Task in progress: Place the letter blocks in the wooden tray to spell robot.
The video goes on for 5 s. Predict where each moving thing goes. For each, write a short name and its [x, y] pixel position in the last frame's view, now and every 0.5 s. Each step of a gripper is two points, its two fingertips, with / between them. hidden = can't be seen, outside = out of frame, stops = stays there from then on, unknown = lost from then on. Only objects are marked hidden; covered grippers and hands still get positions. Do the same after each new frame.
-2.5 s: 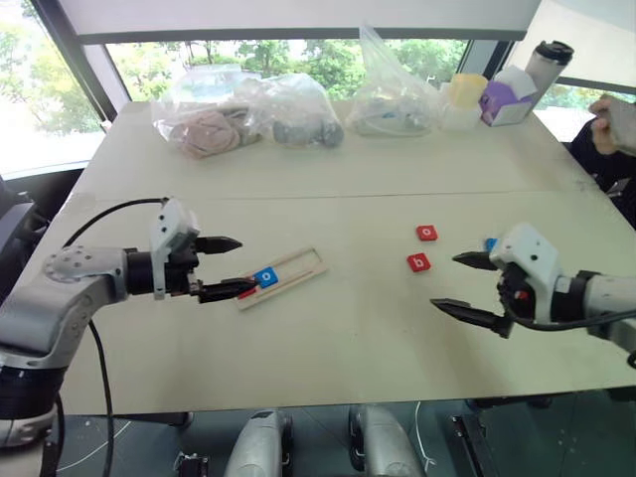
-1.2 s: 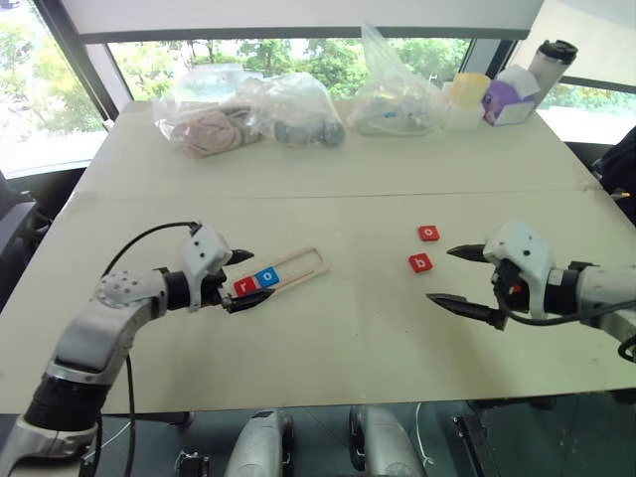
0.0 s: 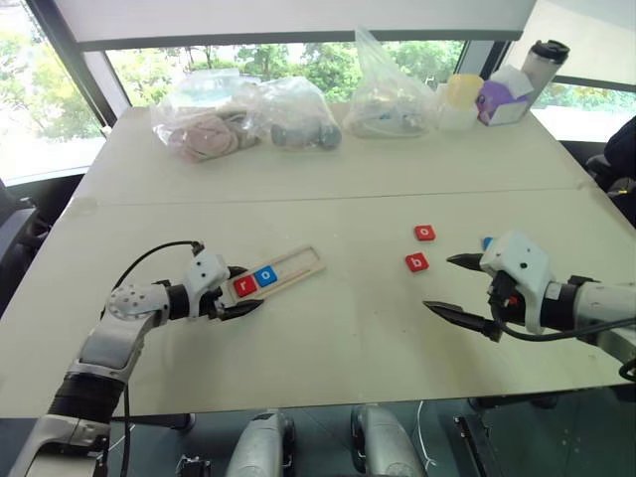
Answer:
wooden tray: [275, 276] [318, 289] [367, 305] [379, 303] [392, 299] [394, 300] [388, 297] [388, 297] [386, 297] stops
red letter r block: [244, 286] [282, 292] [326, 299] [341, 297] [356, 293] [358, 294] [351, 295] [351, 295] [349, 295] stops
blue letter o block: [265, 276] [305, 287] [351, 300] [365, 298] [379, 295] [382, 295] [375, 294] [375, 294] [373, 294] [366, 292] [368, 292]
red letter b block: [416, 262] [434, 269] [453, 275] [456, 276] [456, 276] [455, 276] [447, 270] [448, 270] [446, 270] [440, 268] [456, 272]
red letter o block: [424, 233] [443, 239] [463, 245] [465, 247] [465, 246] [465, 246] [456, 241] [457, 241] [454, 241] [446, 238] [447, 238]
blue letter t block: [493, 244] hidden hidden hidden [539, 267] [538, 267] [529, 259] [529, 260] [526, 258] [516, 254] [519, 255]
left gripper: [249, 270]/[264, 300] [290, 276]/[299, 310] [339, 284]/[338, 322] [353, 282]/[352, 319] [366, 279]/[368, 316] [368, 276]/[372, 318] [362, 267]/[368, 310] [318, 257]/[327, 300] [290, 249]/[302, 292] stops
right gripper: [445, 259]/[422, 302] [448, 261]/[424, 303] [451, 263]/[425, 306] [451, 266]/[424, 308] [450, 268]/[422, 310] [444, 268]/[417, 311] [442, 268]/[413, 307] [455, 258]/[425, 277] [462, 255]/[431, 262] [458, 262]/[429, 270] [467, 268]/[446, 272]

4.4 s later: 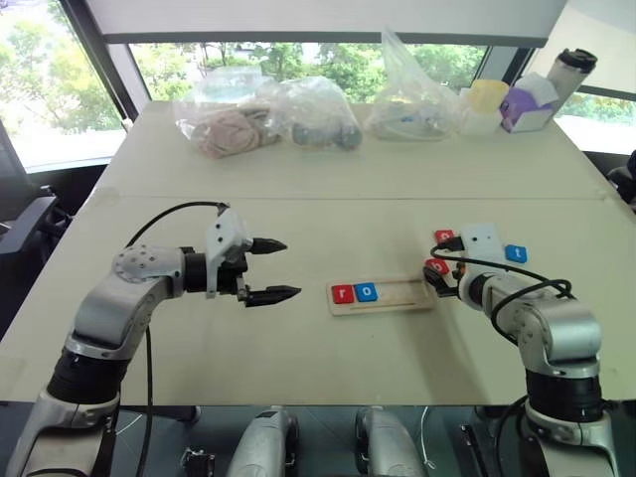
red letter b block: [437, 267] [453, 271] [465, 295] [464, 296] [464, 296] [463, 296] [460, 295] [441, 279] [396, 279] [385, 288] [383, 287]
left gripper: [288, 246]/[302, 289] [287, 248]/[301, 291] [291, 249]/[306, 293] [292, 250]/[307, 293] [295, 250]/[309, 293] [297, 248]/[312, 291] [294, 252]/[308, 297] [287, 264]/[295, 313] [280, 274]/[282, 325] [280, 272]/[284, 322] [281, 269]/[287, 320]
right gripper: [456, 260]/[425, 269] [465, 267]/[443, 272] [476, 291]/[454, 295] [476, 292]/[448, 292] [474, 278]/[453, 305] [468, 273]/[460, 313] [461, 279]/[460, 310] [441, 268]/[440, 291] [395, 268]/[397, 290] [384, 276]/[389, 297] [379, 271]/[388, 305]

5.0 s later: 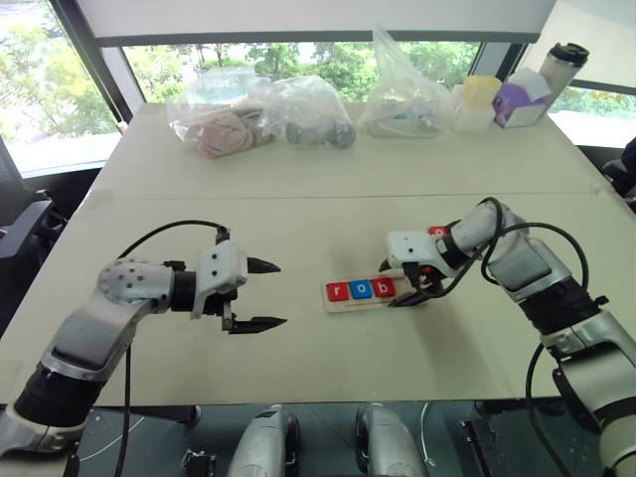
blue letter o block: [361, 289] [360, 289] [360, 289] [359, 289] [358, 289] [355, 289] [354, 289] [353, 289] [353, 289] [350, 289] [347, 289]
red letter b block: [383, 287] [383, 287] [383, 287] [382, 287] [377, 288] [374, 288] [373, 288] [372, 288] [372, 288] [369, 287] [366, 287]
red letter o block: [439, 233] hidden hidden hidden hidden hidden hidden [437, 233] [436, 233] [424, 232] [450, 276]
left gripper: [281, 269]/[287, 320] [283, 268]/[289, 320] [285, 268]/[291, 319] [286, 267]/[292, 318] [286, 267]/[292, 318] [285, 269]/[292, 320] [289, 268]/[296, 318] [293, 267]/[300, 317] [293, 267]/[299, 318] [295, 238]/[305, 288] [296, 242]/[306, 292]
right gripper: [379, 271]/[388, 305] [385, 260]/[392, 296] [391, 248]/[396, 287] [390, 246]/[395, 287] [382, 247]/[387, 288] [379, 249]/[384, 290] [421, 234]/[408, 255] [463, 218]/[432, 221] [449, 229]/[418, 233] [436, 230]/[414, 233] [462, 274]/[440, 277]

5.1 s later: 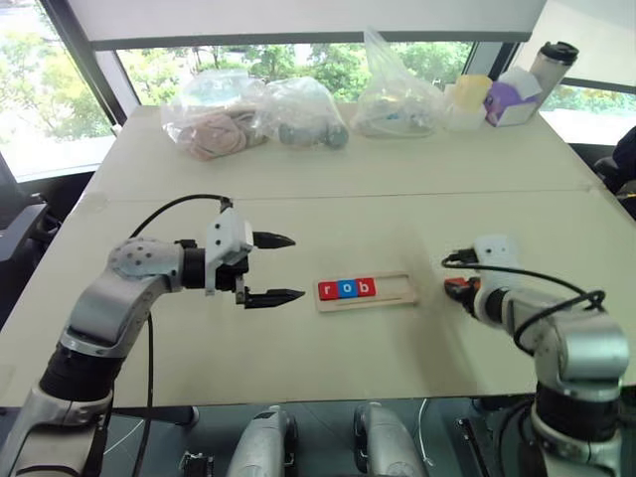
red letter o block: [455, 285] [455, 279] [451, 289] [455, 290] [456, 290] [444, 284] [412, 268] [394, 287] stops
left gripper: [296, 242]/[306, 293] [301, 246]/[309, 296] [298, 252]/[306, 302] [300, 259]/[303, 310] [301, 262]/[303, 314] stops
right gripper: [467, 283]/[445, 286] [467, 279]/[444, 280] [468, 284]/[434, 288] [468, 262]/[446, 291] [454, 272]/[453, 310] [443, 267]/[444, 299] [414, 258]/[415, 280] [396, 276]/[399, 298] [391, 270]/[395, 291] [391, 264]/[394, 287] [391, 230]/[393, 269]

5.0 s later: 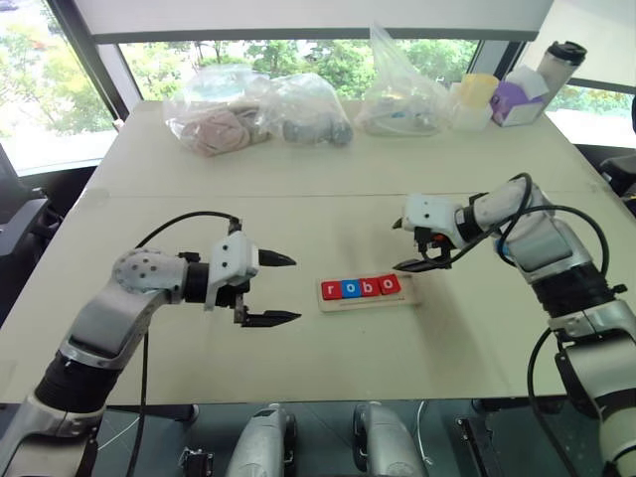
blue letter t block: [506, 247] hidden hidden [503, 245] [503, 245] hidden hidden [461, 288] stops
left gripper: [297, 263]/[302, 315] [297, 263]/[302, 315] [298, 262]/[303, 314] [302, 262]/[306, 315] [306, 264]/[309, 317] [309, 266]/[312, 319] [308, 266]/[309, 319] [310, 265]/[309, 318] stops
right gripper: [392, 228]/[393, 267] [393, 229]/[391, 268] [406, 225]/[401, 264] [454, 203]/[437, 237] [488, 224]/[464, 240] [508, 243]/[486, 245] [491, 270]/[469, 272] [473, 287]/[450, 289] [474, 278]/[451, 291] [475, 266]/[457, 300] [460, 267]/[462, 307]

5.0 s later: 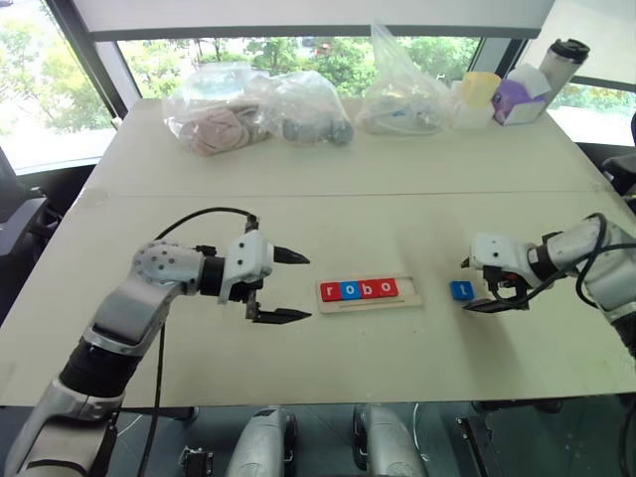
blue letter t block: [461, 290] [457, 289] [428, 265] [408, 278] [402, 281] [402, 282] [401, 281] [399, 280] [399, 280] [400, 283] [401, 286]
right gripper: [460, 266]/[462, 307] [459, 278]/[460, 302] [432, 254]/[431, 276] [410, 266]/[413, 288] [404, 270]/[407, 291] [403, 271]/[407, 292] [402, 270]/[405, 291] [397, 250]/[406, 287] [399, 219]/[399, 258] [397, 226]/[398, 265] [394, 229]/[396, 268]

